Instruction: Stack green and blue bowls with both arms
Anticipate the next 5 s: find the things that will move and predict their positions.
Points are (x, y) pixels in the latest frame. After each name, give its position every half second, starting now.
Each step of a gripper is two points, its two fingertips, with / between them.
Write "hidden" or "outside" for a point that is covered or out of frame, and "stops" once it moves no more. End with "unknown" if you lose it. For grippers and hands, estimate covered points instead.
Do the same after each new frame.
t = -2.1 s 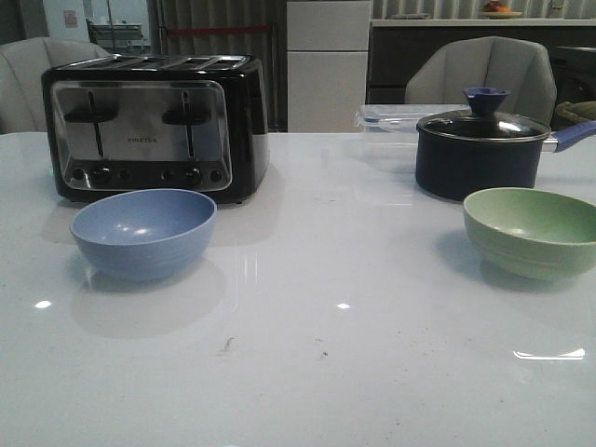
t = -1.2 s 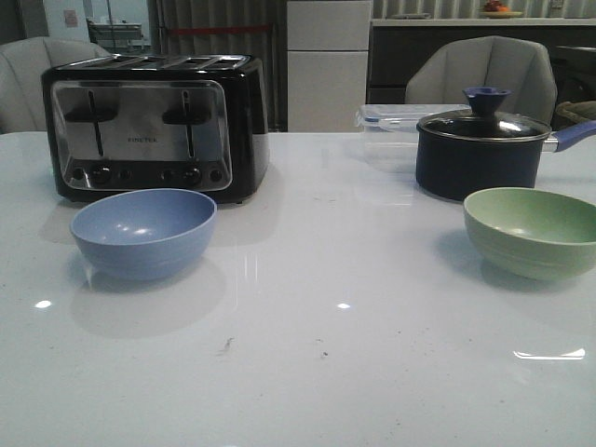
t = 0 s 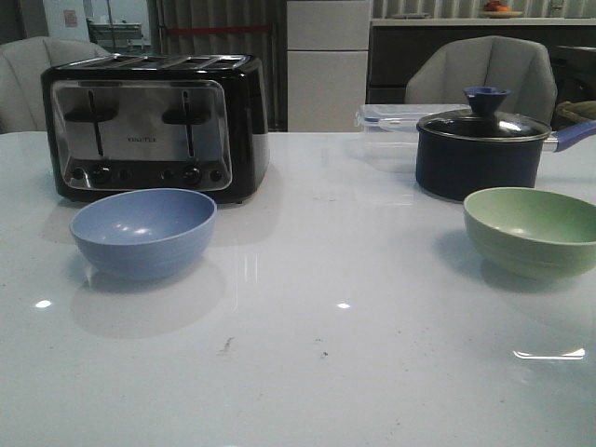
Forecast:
green bowl: (535, 233) (535, 233) (535, 233) (535, 233) (459, 237) (365, 242) (305, 280) stops
robot's left gripper: outside outside outside outside outside outside outside outside outside outside/(44, 167) (74, 221)/(117, 226)
robot's right gripper: outside outside outside (585, 228)/outside outside (459, 174)/(477, 173) (355, 267)/(375, 263) (342, 182)/(386, 168) (491, 200)/(539, 171) (514, 195)/(562, 165) (513, 195)/(562, 166)

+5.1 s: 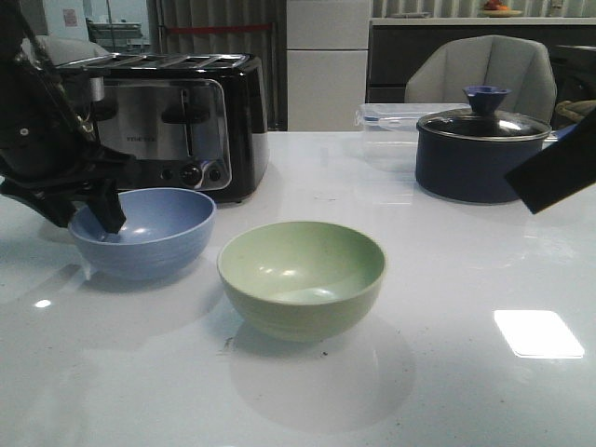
blue bowl: (143, 234) (146, 213) (270, 164) (303, 205) (301, 251) stops
robot's left gripper: (83, 233)/(118, 237) (100, 206)/(112, 207) (211, 153)/(223, 153) (245, 190)/(257, 192) (238, 227)/(270, 233) (205, 74)/(242, 82) outside outside outside outside outside
robot's right gripper: (513, 195)/(562, 166) (513, 195)/(562, 166) (513, 195)/(562, 166) (513, 195)/(562, 166) (513, 195)/(562, 166) (513, 195)/(562, 166) (513, 195)/(562, 166) (513, 195)/(562, 166) (531, 184)/(547, 175) stops

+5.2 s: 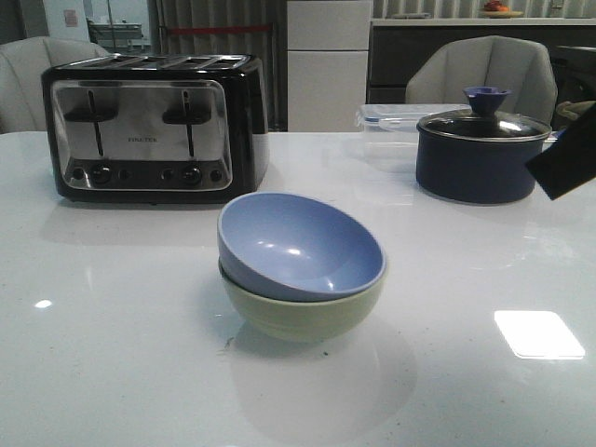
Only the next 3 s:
robot's right gripper: (531, 184)/(547, 175) (531, 184)/(547, 175) (531, 184)/(547, 175) (531, 184)/(547, 175) outside outside outside

